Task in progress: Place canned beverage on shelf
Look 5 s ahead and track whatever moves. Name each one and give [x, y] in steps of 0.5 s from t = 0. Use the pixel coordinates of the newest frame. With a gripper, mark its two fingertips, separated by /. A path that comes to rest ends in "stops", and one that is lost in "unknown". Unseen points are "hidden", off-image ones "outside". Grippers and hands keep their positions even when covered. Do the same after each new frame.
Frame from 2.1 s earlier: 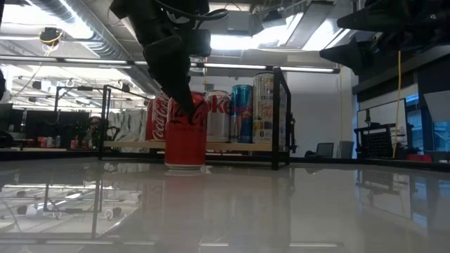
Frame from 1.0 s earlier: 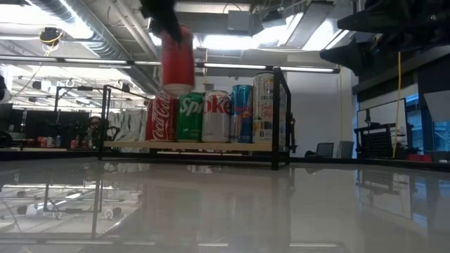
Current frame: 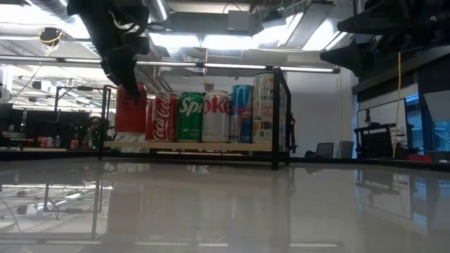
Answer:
left gripper: [138, 98]/[140, 100] [141, 103]/[143, 104] [143, 106]/[146, 107] [143, 107]/[146, 108] [144, 108]/[152, 105] [144, 92]/[155, 90] [142, 76]/[157, 70] [142, 76]/[157, 68] [143, 79]/[157, 70] [143, 82]/[156, 72] [139, 87]/[149, 81]
right gripper: [320, 56]/[337, 26] [320, 56]/[337, 26] [320, 56]/[337, 26] [320, 56]/[337, 26] [320, 56]/[337, 26] [320, 56]/[337, 26] [320, 56]/[337, 26] [321, 61]/[334, 34] [321, 67]/[330, 44] [326, 74]/[330, 54] [336, 73]/[348, 52]

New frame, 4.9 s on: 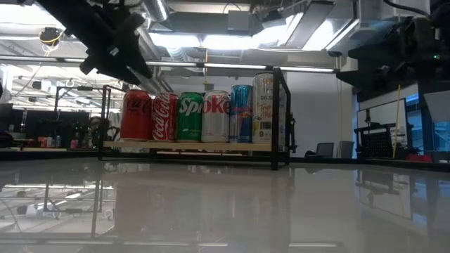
left gripper: [140, 84]/[151, 77] [137, 98]/[139, 94] [133, 112]/[134, 109] [131, 116]/[132, 114] [125, 121]/[128, 118] [127, 119]/[129, 117] [131, 118]/[133, 115] [133, 116]/[135, 113] [132, 81]/[134, 78] [127, 53]/[128, 50] [120, 48]/[121, 45]
right gripper: [335, 75]/[347, 54] [340, 66]/[353, 45] [342, 66]/[354, 45] [342, 68]/[353, 47] [342, 68]/[353, 47] [342, 68]/[353, 47] [342, 68]/[353, 47] [342, 68]/[354, 48] [341, 77]/[354, 57] [341, 82]/[352, 63] [341, 83]/[351, 65]

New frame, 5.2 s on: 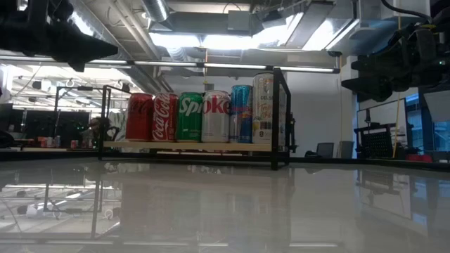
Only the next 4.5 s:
left gripper: [117, 51]/[118, 49] [121, 60]/[121, 57] [123, 67]/[124, 64] stops

